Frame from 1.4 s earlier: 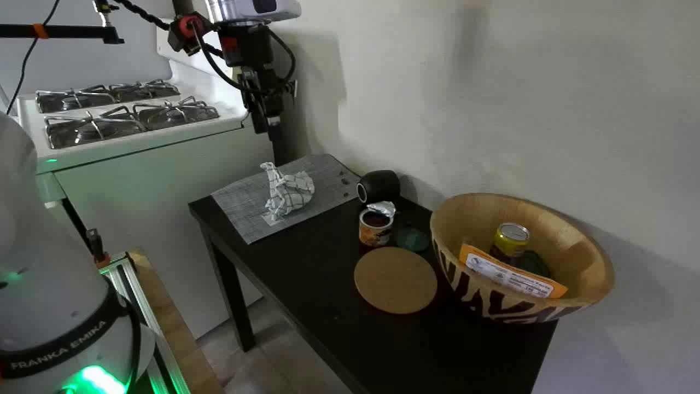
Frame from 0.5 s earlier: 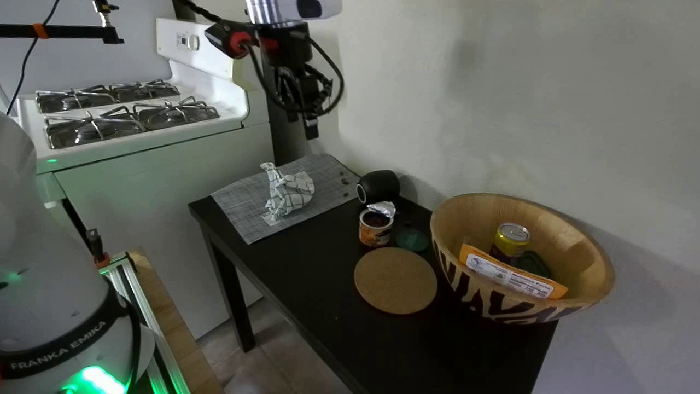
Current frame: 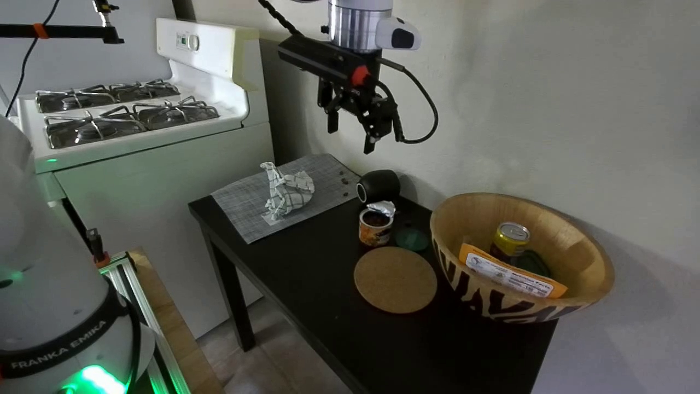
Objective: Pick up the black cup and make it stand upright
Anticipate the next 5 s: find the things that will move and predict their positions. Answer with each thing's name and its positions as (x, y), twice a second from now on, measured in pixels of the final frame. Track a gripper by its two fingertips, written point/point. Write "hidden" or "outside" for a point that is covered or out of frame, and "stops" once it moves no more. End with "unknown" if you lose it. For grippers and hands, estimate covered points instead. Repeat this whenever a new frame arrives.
gripper: (368, 152)/(334, 134) (379, 150)/(344, 133) (393, 164)/(362, 146) (395, 182)/(367, 165) (401, 180)/(373, 164) (398, 180)/(371, 164) (397, 192)/(370, 179) (406, 183)/(378, 171) (407, 183)/(380, 171) (397, 181)/(372, 168) (386, 191)/(363, 174)

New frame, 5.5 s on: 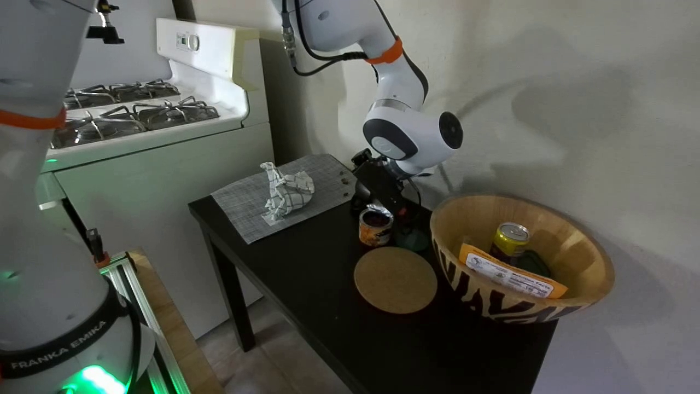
black cup: (373, 188) (372, 187) (366, 185) (360, 182) (360, 186) (361, 190) (361, 194) (361, 197) (361, 200) stops
gripper: (375, 194)/(354, 173) (381, 192)/(363, 175) (364, 178)/(358, 173) (350, 172)/(347, 170) (345, 175)/(343, 174) (347, 185)/(344, 185) (348, 186)/(345, 186) (348, 188)/(346, 187) stops

